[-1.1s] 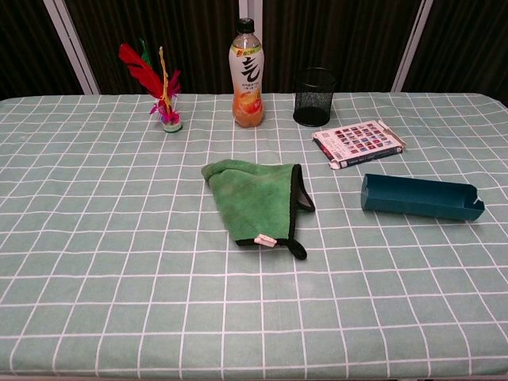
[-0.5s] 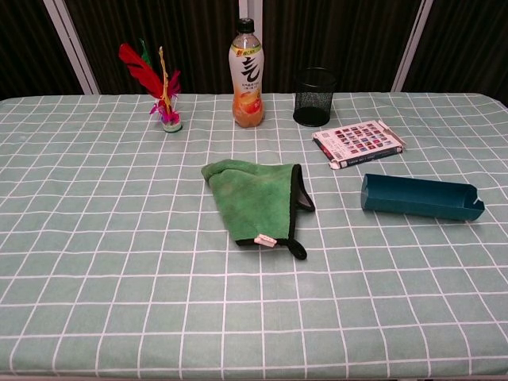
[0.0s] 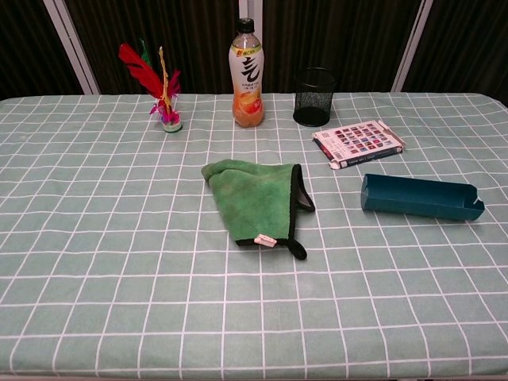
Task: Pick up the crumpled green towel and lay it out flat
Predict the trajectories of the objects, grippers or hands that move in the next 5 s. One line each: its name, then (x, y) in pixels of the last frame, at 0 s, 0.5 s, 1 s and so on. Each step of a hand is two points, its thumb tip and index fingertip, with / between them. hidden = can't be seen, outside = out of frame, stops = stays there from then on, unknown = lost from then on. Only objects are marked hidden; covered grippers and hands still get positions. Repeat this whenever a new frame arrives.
green towel with black trim: (259, 202) (259, 202) (259, 202) (257, 202) (252, 199) (254, 187) (250, 142) (249, 110) (231, 99) (205, 97) (198, 94)
left robot hand: outside outside outside outside outside outside outside (83, 128)/(87, 80) (133, 143)/(137, 100) (174, 144)/(174, 113) (190, 137)/(181, 116)
right robot hand: outside (379, 202)/(333, 147) (311, 221)/(268, 177) (286, 235)/(244, 195) (257, 218)/(240, 206) (240, 166)/(231, 156) (232, 66)/(227, 50) (230, 10)/(225, 6) (215, 0)/(207, 0) outside outside

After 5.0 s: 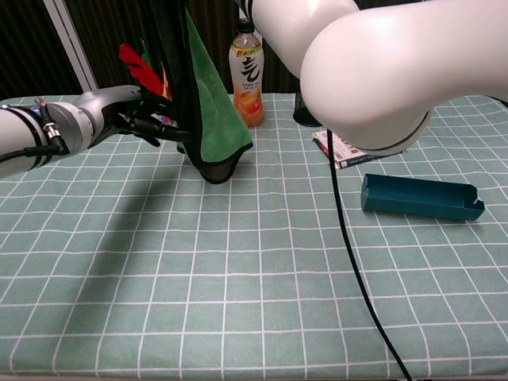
green towel with black trim: (198, 94) (200, 95) (202, 96) (204, 91) (205, 76) (202, 57) (216, 129) (214, 161) (206, 182) (203, 208) (202, 234)
left robot hand: (190, 137)/(181, 116) (185, 144)/(178, 126) (168, 138)/(167, 121) (133, 109)/(140, 94) (110, 77)/(116, 63) (97, 52)/(97, 39) (95, 137)/(96, 124) (86, 183)/(86, 171) (76, 215)/(77, 203) (82, 237)/(95, 198) (84, 241)/(110, 166)
right robot hand: outside outside (204, 0)/(197, 0) (237, 0)/(230, 0) (256, 0)/(248, 0) outside (261, 76)/(259, 64) (267, 128)/(258, 117) (268, 176)/(251, 164) (269, 207)/(245, 167) (282, 210)/(251, 136)

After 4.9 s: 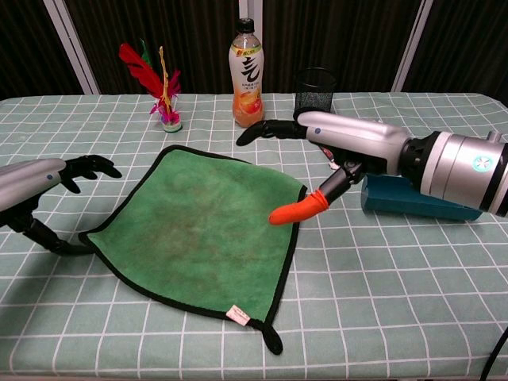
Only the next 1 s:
left robot hand: (92, 250)/(121, 175) (50, 206)/(69, 129) outside
right robot hand: (270, 220)/(237, 144) (329, 168)/(305, 103) (493, 124)/(506, 68)

